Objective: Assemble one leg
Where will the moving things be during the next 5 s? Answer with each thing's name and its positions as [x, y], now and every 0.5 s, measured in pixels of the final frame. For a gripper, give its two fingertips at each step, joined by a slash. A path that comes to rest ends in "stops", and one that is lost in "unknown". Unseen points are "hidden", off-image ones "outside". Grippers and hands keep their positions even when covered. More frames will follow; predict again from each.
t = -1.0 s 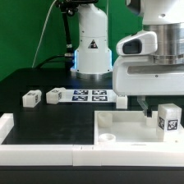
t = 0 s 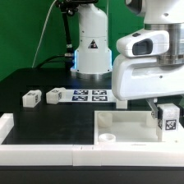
white table leg with tags: [168, 124] [168, 124] [168, 124] [168, 124] [168, 124] [168, 124] [168, 124] [166, 124] [165, 123] [162, 122] [163, 122]
white square tabletop: [137, 131] [137, 131] [137, 131] [137, 131] [137, 131] [137, 131] [137, 131] [135, 130] [134, 129] [132, 129] [133, 129]
gripper: [162, 118]/[177, 116] [160, 116]/[176, 118] [161, 115]/[174, 119] [155, 113]/[182, 122] [152, 116]/outside [151, 119]/outside [156, 120]/[177, 115] [160, 119]/[174, 117] [159, 117]/[176, 119] [154, 116]/[172, 120] [147, 114]/[180, 122]

